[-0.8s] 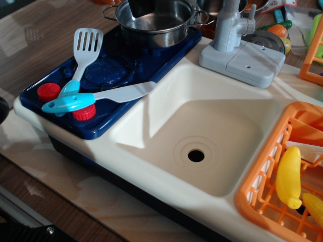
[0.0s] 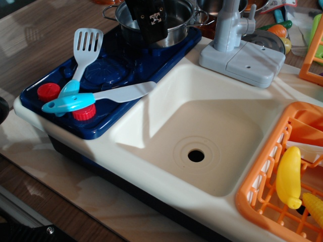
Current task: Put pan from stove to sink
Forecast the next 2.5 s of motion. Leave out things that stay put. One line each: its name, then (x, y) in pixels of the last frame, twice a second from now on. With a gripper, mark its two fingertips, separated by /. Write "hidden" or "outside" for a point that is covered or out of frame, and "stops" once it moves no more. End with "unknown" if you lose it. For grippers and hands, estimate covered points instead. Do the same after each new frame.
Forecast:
steel pan with two handles: (155, 21) (154, 20) (152, 19) (146, 23) (139, 33) (158, 63)
black robot gripper: (147, 46)/(139, 22) (146, 53)/(141, 30) (146, 49)/(144, 35) (157, 50)/(154, 40) (166, 60)/(162, 51) (190, 94)/(186, 85)

